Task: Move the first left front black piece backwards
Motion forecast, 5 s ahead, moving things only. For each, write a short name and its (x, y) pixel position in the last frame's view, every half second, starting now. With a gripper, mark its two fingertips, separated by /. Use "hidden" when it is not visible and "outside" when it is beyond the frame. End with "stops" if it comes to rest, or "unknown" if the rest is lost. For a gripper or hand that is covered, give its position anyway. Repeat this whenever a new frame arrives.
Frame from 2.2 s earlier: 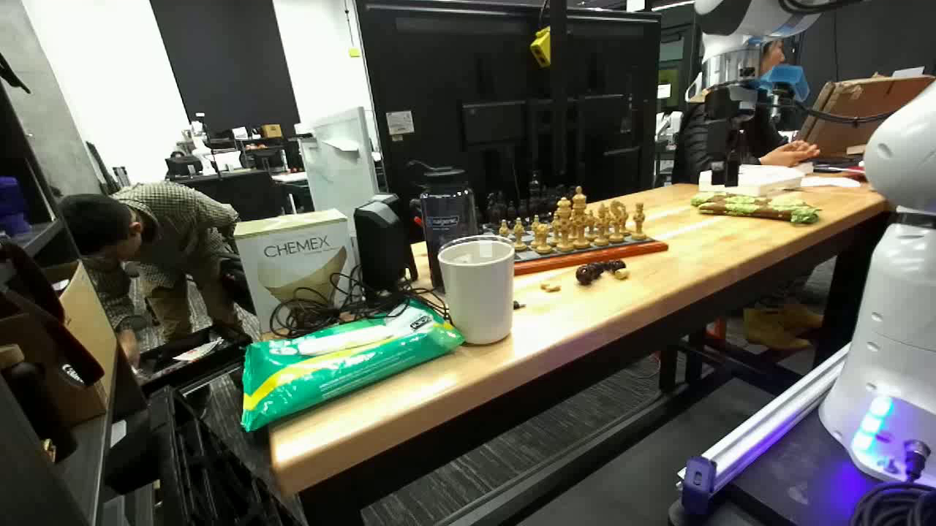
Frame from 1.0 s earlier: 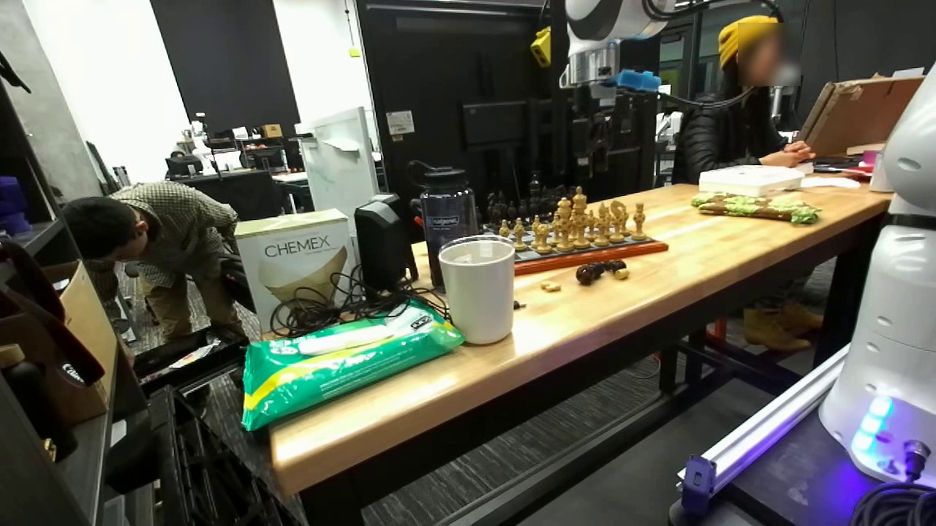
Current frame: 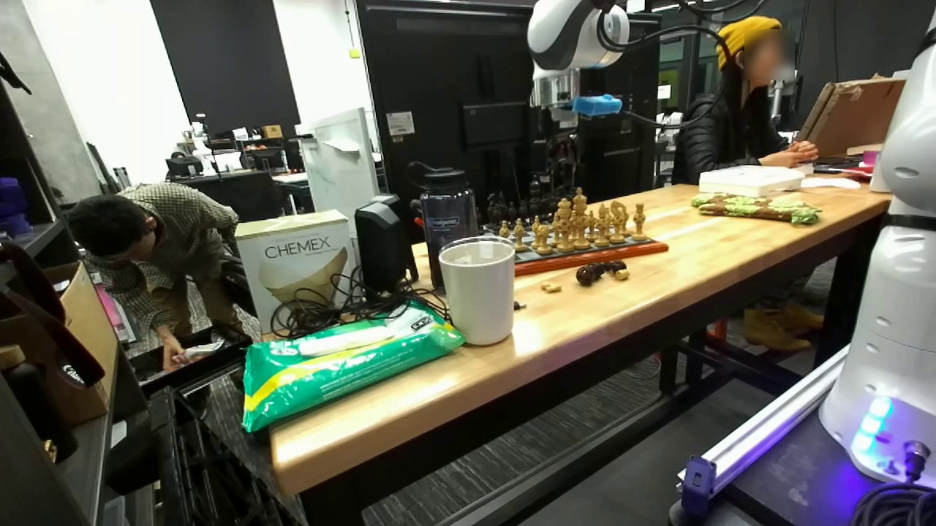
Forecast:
gripper: (568, 186)/(549, 194) (543, 197)/(526, 204) (516, 199)/(496, 206) (513, 200)/(493, 208) (501, 216)/(477, 223) (487, 220)/(459, 227) (479, 218)/(450, 225) (475, 211)/(447, 220) (472, 210)/(444, 218) stops

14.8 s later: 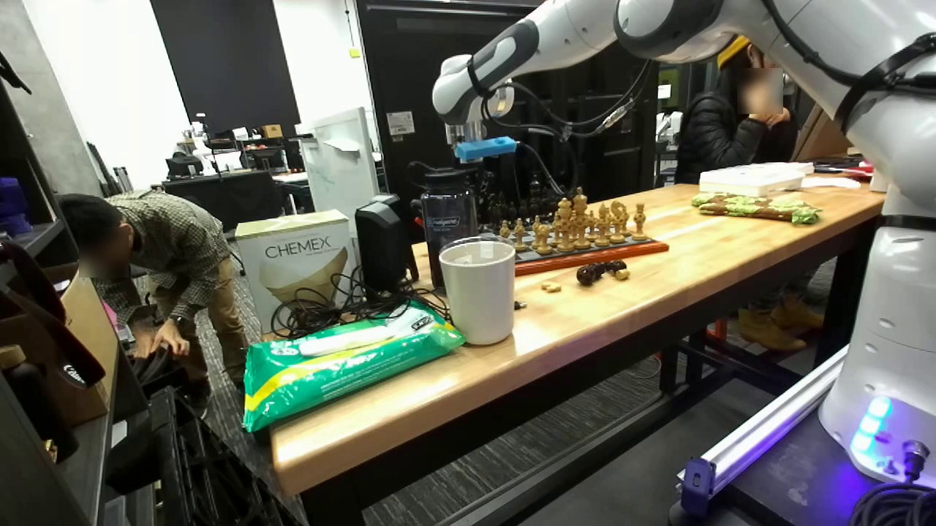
gripper: (477, 213)/(470, 215) (479, 213)/(472, 215) (481, 213)/(474, 215) (482, 213)/(475, 215) (482, 213)/(475, 215) (482, 213)/(475, 215) (482, 212)/(475, 214) (482, 212)/(475, 214) (486, 210)/(470, 215) (491, 203)/(463, 211) (485, 194)/(456, 201)

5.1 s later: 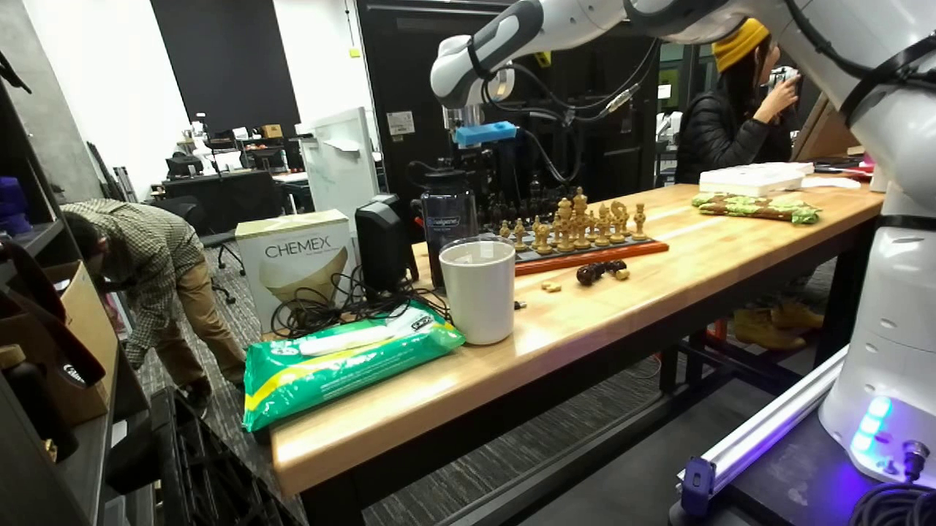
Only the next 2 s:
gripper: (485, 193)/(456, 200) (481, 178)/(451, 185) (493, 172)/(461, 178) (514, 173)/(479, 180) (530, 176)/(494, 184)

